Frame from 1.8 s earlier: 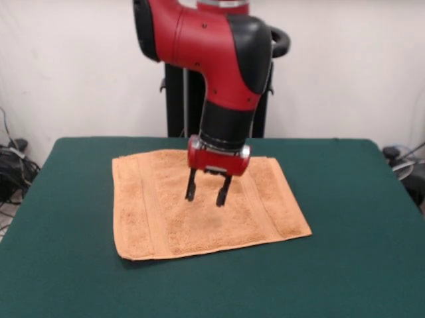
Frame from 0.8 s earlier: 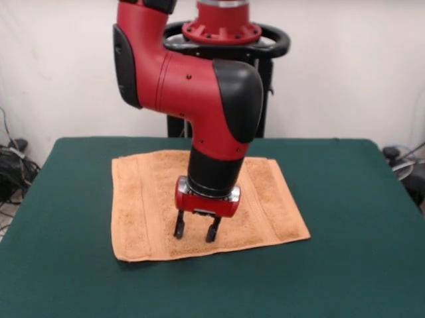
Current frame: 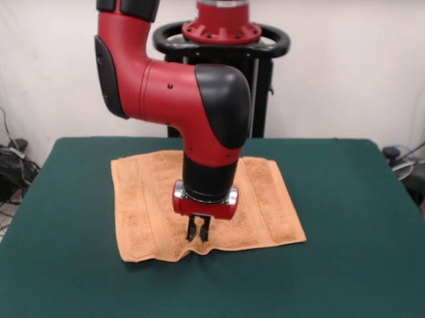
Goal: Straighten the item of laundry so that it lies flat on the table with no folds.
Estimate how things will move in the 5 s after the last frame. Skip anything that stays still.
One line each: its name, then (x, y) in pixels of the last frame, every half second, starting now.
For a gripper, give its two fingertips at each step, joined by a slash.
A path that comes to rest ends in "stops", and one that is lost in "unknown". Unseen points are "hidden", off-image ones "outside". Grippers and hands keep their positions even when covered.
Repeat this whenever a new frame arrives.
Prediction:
orange towel: (201, 205) (200, 205) (199, 206) (191, 222) (160, 258) (143, 273) (138, 276) stops
gripper: (201, 240)/(201, 240) (201, 241)/(201, 241) (200, 241)/(200, 241) (195, 242)/(195, 242) (149, 256)/(149, 256) (114, 246)/(114, 246) (116, 249)/(116, 249) (137, 261)/(110, 258) (172, 237)/(145, 234) (189, 213)/(164, 211) (208, 231)/(186, 231)

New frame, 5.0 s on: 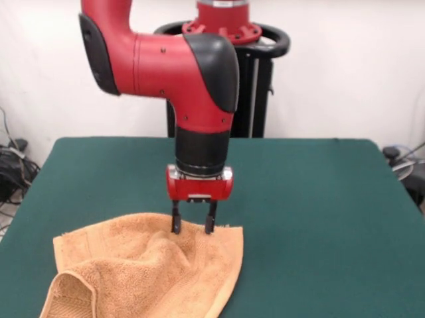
orange towel: (141, 276) (145, 272) (146, 272) (158, 261) (197, 233) (233, 206) stops
gripper: (208, 231)/(186, 231) (220, 234)/(203, 236) (211, 236)/(211, 236) (223, 228)/(223, 228) (262, 194)/(262, 194) (274, 170)/(274, 170) (291, 157)/(274, 163) (297, 141)/(279, 146) (309, 170)/(291, 173) (298, 191)/(279, 191) (276, 211)/(257, 211)

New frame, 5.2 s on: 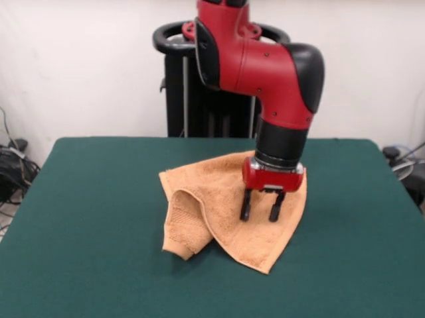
orange towel: (234, 206) (234, 207) (234, 207) (234, 207) (242, 207) (261, 211) (283, 212) (288, 212) stops
gripper: (272, 219)/(253, 218) (271, 221)/(252, 221) (270, 222)/(270, 222) (271, 222)/(271, 222) (284, 221)/(284, 221) (326, 220)/(326, 220) (349, 218)/(349, 218) (373, 215)/(351, 219) (381, 200)/(357, 203) (334, 190)/(311, 192) (273, 184)/(251, 185)

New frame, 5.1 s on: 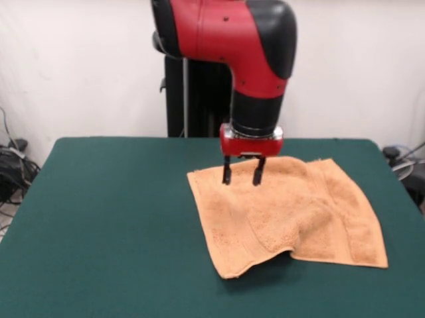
gripper: (255, 181)/(234, 182) (247, 183)/(229, 184) (239, 183)/(223, 184) (231, 184)/(231, 184) (230, 184)/(230, 184) (208, 183)/(208, 183) (180, 180)/(180, 180) (154, 172)/(154, 172) (171, 157)/(171, 157) (201, 172)/(201, 172) (224, 195)/(224, 195)

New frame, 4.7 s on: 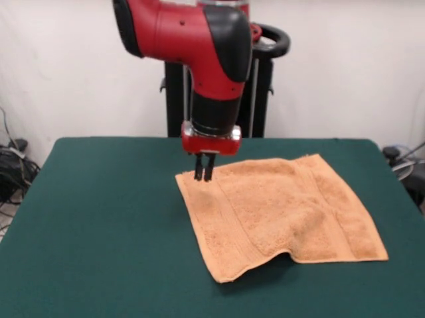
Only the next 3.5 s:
orange towel: (280, 213) (280, 213) (277, 214) (254, 219) (227, 215) (215, 212) stops
gripper: (207, 179)/(207, 179) (223, 195)/(223, 195) (220, 195)/(220, 195) (193, 197)/(193, 197) (152, 190)/(152, 190) (129, 181)/(129, 181) (142, 171)/(142, 171) (169, 170)/(169, 170)

